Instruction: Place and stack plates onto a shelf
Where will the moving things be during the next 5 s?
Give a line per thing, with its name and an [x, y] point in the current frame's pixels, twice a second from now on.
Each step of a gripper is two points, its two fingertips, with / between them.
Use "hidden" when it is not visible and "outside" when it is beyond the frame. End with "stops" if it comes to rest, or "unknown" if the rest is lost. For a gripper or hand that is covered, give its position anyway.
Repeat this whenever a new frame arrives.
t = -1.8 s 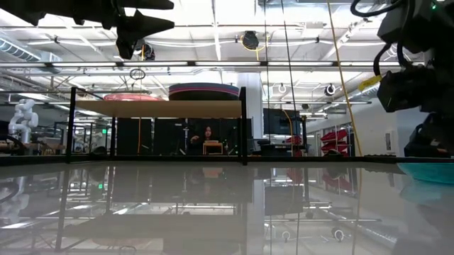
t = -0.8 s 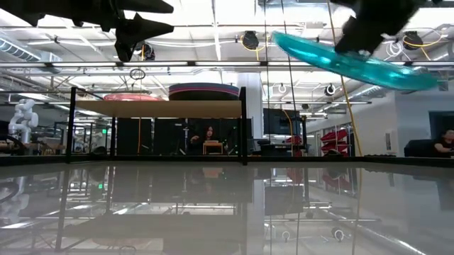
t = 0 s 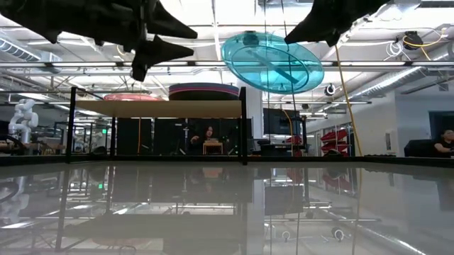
translucent teal plate: [272, 62] [274, 67] [275, 71] [275, 71] [269, 74] [260, 79] [254, 77] [257, 75] stops
robot's left gripper: [193, 51]/[196, 34] [217, 56]/[224, 42] [216, 63]/[225, 51] [224, 81]/[234, 70] [229, 70]/[233, 66] [227, 75]/[228, 74] [227, 73]/[232, 68] [212, 66]/[219, 60] [208, 67]/[215, 61] [210, 72]/[218, 67] [211, 73]/[219, 67]
robot's right gripper: [288, 40]/[288, 40] [285, 45]/[285, 45] [285, 46]/[285, 46] [285, 46]/[285, 46] [273, 40]/[273, 40] [270, 50]/[270, 50] stops

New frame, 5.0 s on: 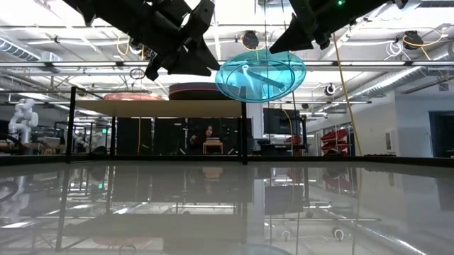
translucent teal plate: [260, 76] [260, 75] [257, 76] [255, 77] [254, 77] [243, 70] [208, 55] [172, 56] [141, 70] [134, 84] [133, 96]
robot's left gripper: [211, 73]/[219, 67] [211, 73]/[219, 67] [210, 75]/[218, 70] [214, 73]/[214, 72] [215, 72]/[215, 72] [212, 70]/[212, 70] [175, 43]/[175, 43] [144, 38]/[144, 38] [115, 60]/[115, 60] [108, 75]/[110, 75] [110, 72]/[115, 71]
robot's right gripper: [273, 49]/[273, 49] [272, 49]/[272, 49] [269, 45]/[269, 45] [268, 42]/[268, 42] [262, 31]/[263, 32] [265, 7]/[268, 13] outside outside/[288, 6] stops

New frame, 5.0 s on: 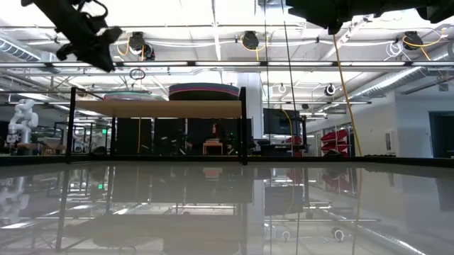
robot's left gripper: [110, 72]/[115, 71] [116, 25]/[117, 19] [105, 66]/[102, 58] [65, 112]/[56, 103] outside outside outside outside outside outside outside
robot's right gripper: [288, 1]/[288, 9] [288, 1]/[288, 10] [288, 5]/[289, 14] [288, 7]/[289, 15] [288, 7]/[289, 15] [289, 8]/[289, 16] [288, 8]/[288, 16] [288, 12]/[289, 20] stops

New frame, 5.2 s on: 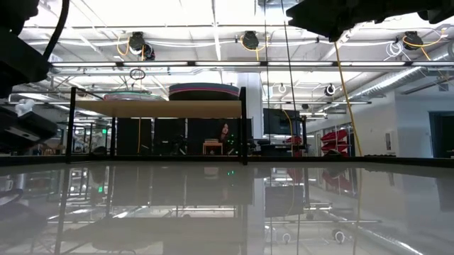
translucent orange plate: hidden hidden [107, 75] [138, 49] [138, 73] [131, 90] [132, 94] stops
robot's left gripper: outside outside [120, 62]/[120, 61] [120, 40]/[120, 40] [121, 72]/[121, 72] [107, 83]/[108, 82] [112, 75]/[121, 72] outside [98, 9]/[98, 9] [116, 54]/[116, 54] [109, 45]/[109, 45]
robot's right gripper: [288, 13]/[289, 21] [288, 13]/[289, 21] [288, 13]/[289, 21] [288, 13]/[289, 21] [289, 14]/[289, 22] [289, 15]/[289, 22] [289, 15]/[289, 22] outside outside/[333, 7] [351, 42]/[347, 45] [342, 43]/[342, 43]

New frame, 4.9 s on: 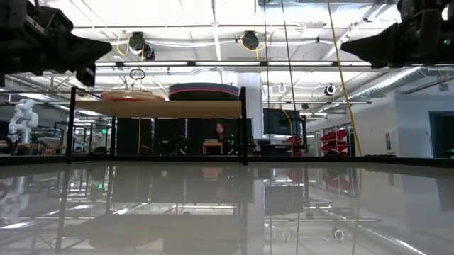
robot's left gripper: [111, 47]/[110, 47] [104, 36]/[104, 36] [105, 50]/[105, 50] [108, 58]/[108, 58] stops
robot's right gripper: [342, 46]/[342, 46] [355, 21]/[355, 21] [366, 25]/[366, 25] [363, 53]/[363, 53] stops

